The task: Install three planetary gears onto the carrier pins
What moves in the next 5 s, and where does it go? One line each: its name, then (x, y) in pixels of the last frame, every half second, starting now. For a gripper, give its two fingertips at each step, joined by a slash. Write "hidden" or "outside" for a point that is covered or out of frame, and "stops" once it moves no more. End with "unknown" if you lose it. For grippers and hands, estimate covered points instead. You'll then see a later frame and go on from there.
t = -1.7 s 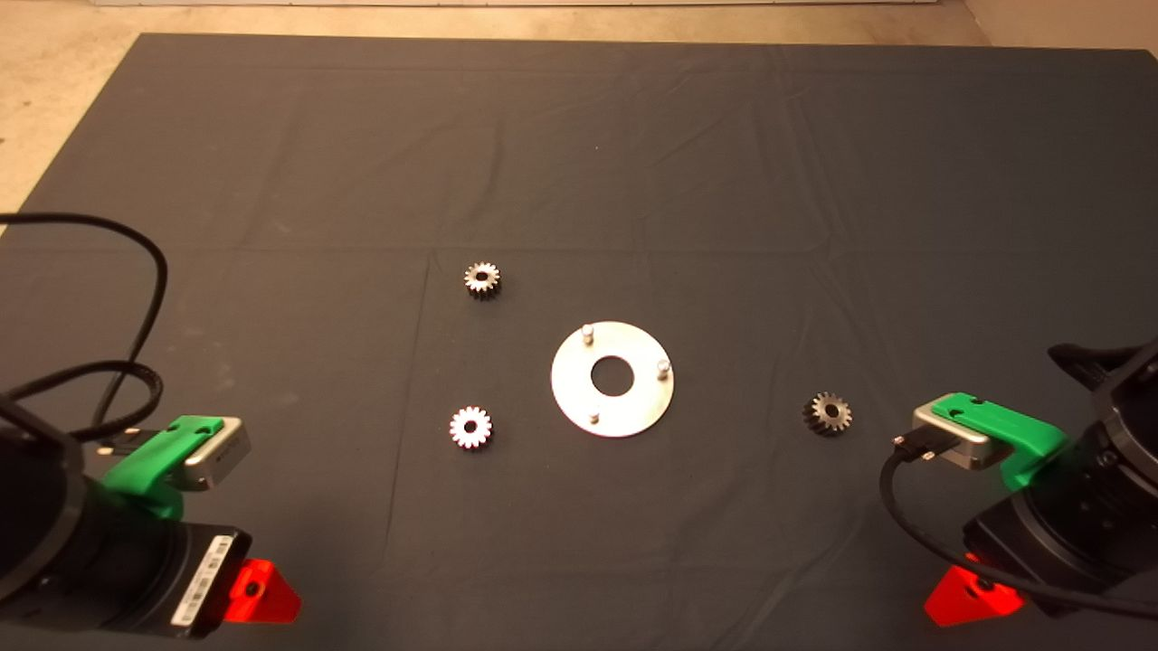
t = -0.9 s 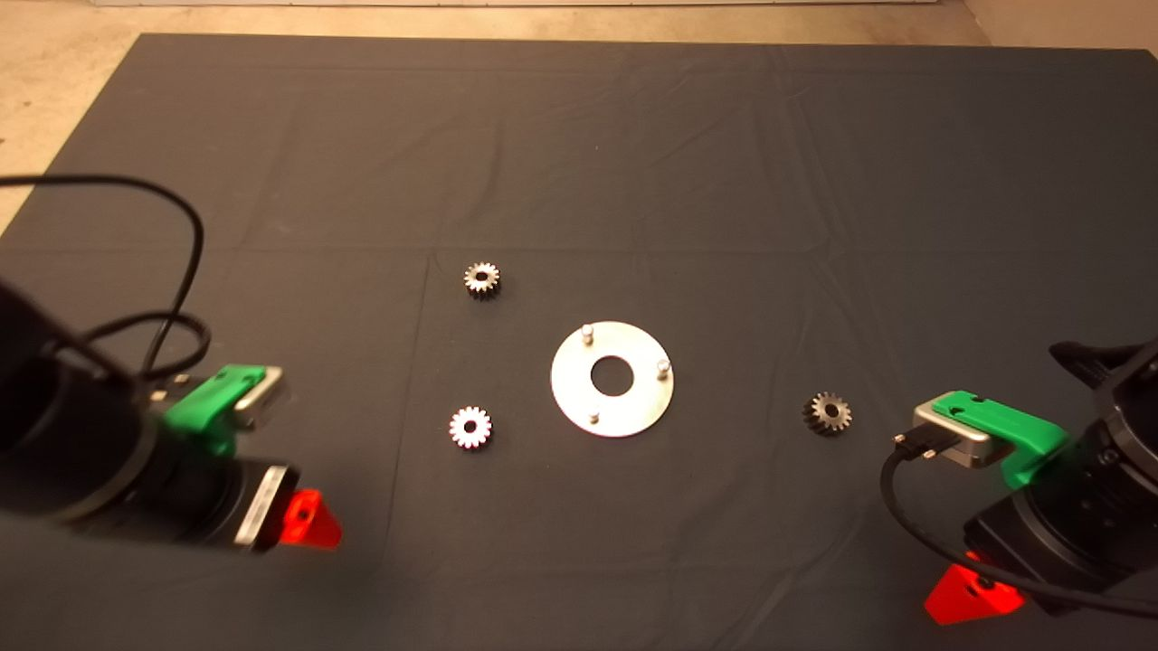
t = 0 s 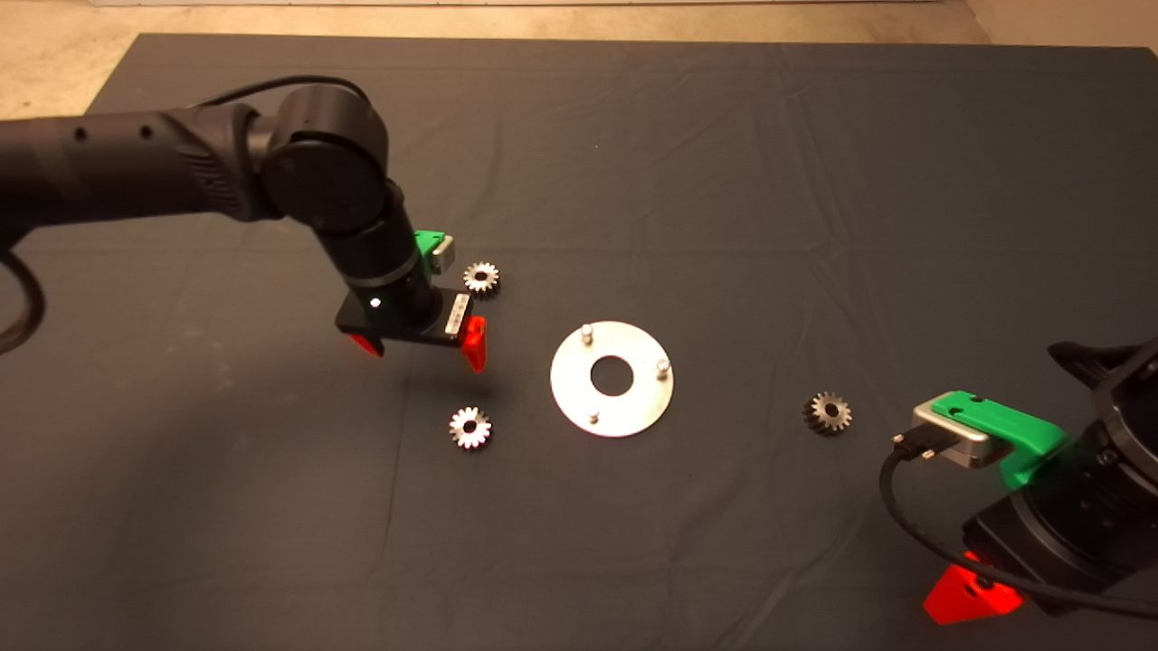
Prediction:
robot's left gripper: (378, 366)/(466, 371) (420, 319)/(499, 325) (438, 300)/(512, 305) (457, 287)/(529, 294) (456, 279)/(526, 286) (459, 294)/(522, 299) (458, 291)/(514, 296) (461, 289)/(511, 294) (465, 287)/(509, 292) stops

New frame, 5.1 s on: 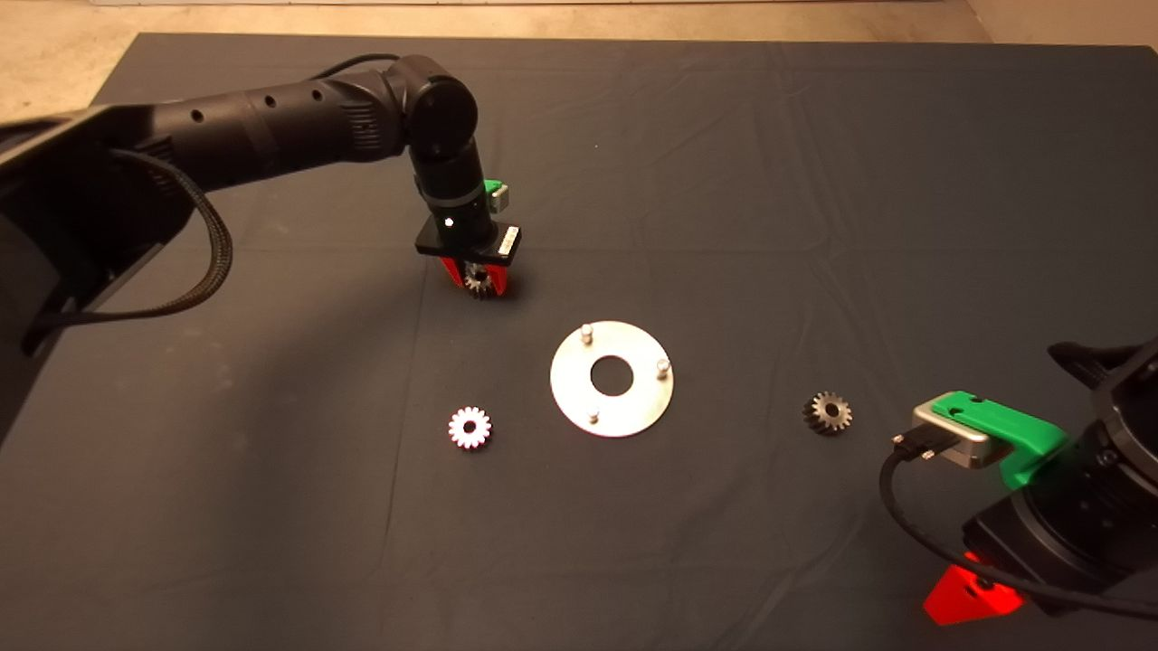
small steel gear: (480, 280) (480, 280) (483, 284) (495, 292) (510, 276) (528, 278) (548, 293) (560, 296) (567, 296) (581, 301) (575, 303)
robot's left gripper: (473, 287)/(499, 290) (472, 287)/(497, 289) (476, 287)/(499, 290) (492, 291)/(515, 297) (507, 270)/(530, 277) (525, 289)/(549, 296) (542, 295)/(566, 302) (554, 297)/(578, 303) (565, 299)/(591, 303) stops
robot's right gripper: (944, 614)/(1035, 560) (943, 614)/(1035, 560) (944, 616)/(1035, 561) (944, 616)/(1035, 561) (947, 614)/(1039, 561) (973, 603)/(1049, 542) (959, 556)/(1024, 496) (941, 505)/(1001, 450) (932, 476)/(993, 427) (935, 480)/(996, 432) (938, 483)/(998, 436)

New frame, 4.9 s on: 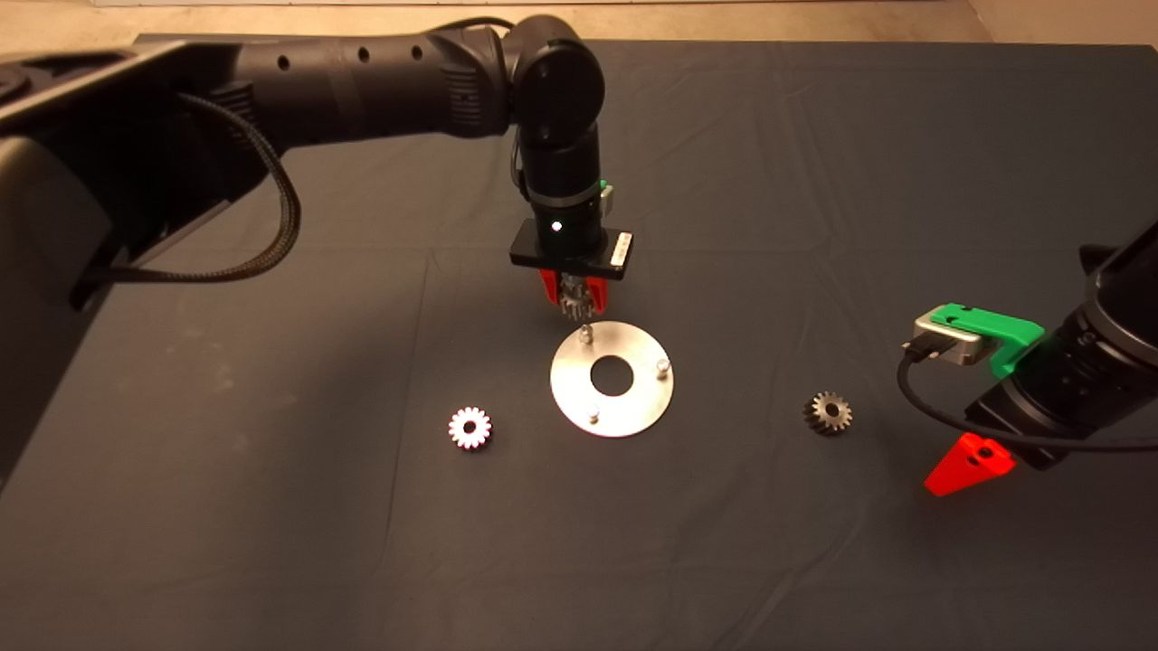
small steel gear: (575, 302) (575, 312) (574, 322) stops
robot's left gripper: (572, 303)/(598, 306) (566, 328)/(591, 330) stops
robot's right gripper: (937, 483)/(998, 435) (938, 494)/(997, 445) (939, 501)/(997, 450) (939, 501)/(997, 450) (940, 506)/(998, 453) (941, 509)/(998, 456) stops

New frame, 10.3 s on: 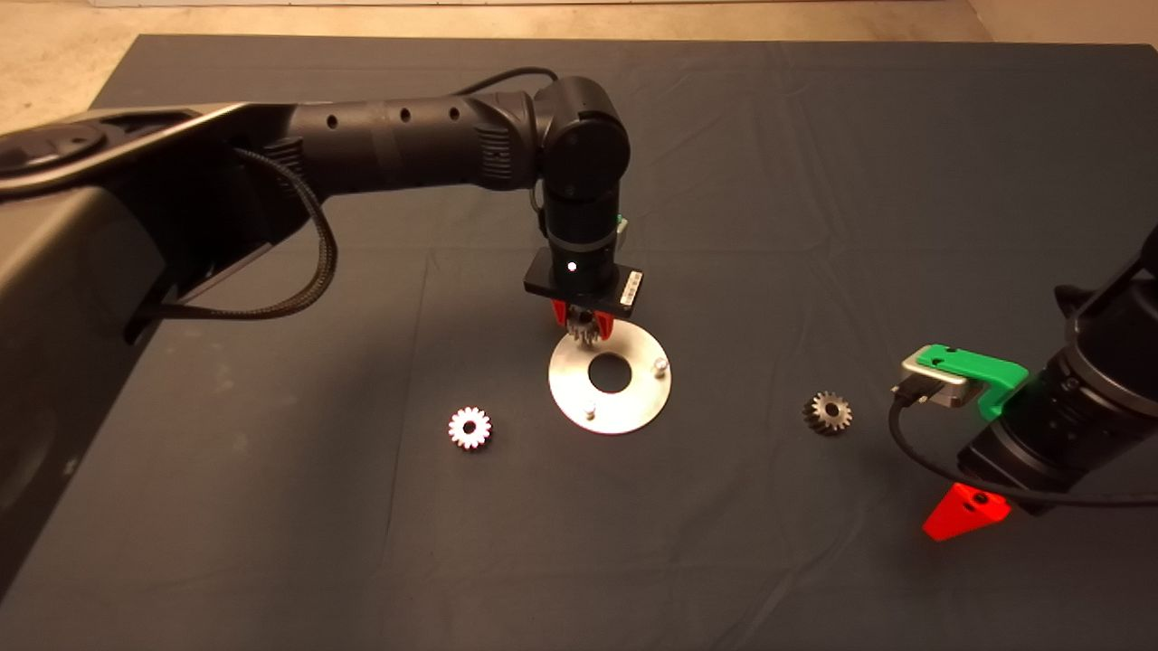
robot's left gripper: (577, 330)/(601, 335) (576, 339)/(600, 344) (574, 338)/(601, 344) (570, 336)/(604, 343) (555, 298)/(600, 310) (474, 308)/(529, 314) (404, 349)/(473, 349) (398, 406)/(478, 407) (408, 447)/(485, 448) (424, 439)/(498, 439) (436, 447)/(507, 446)

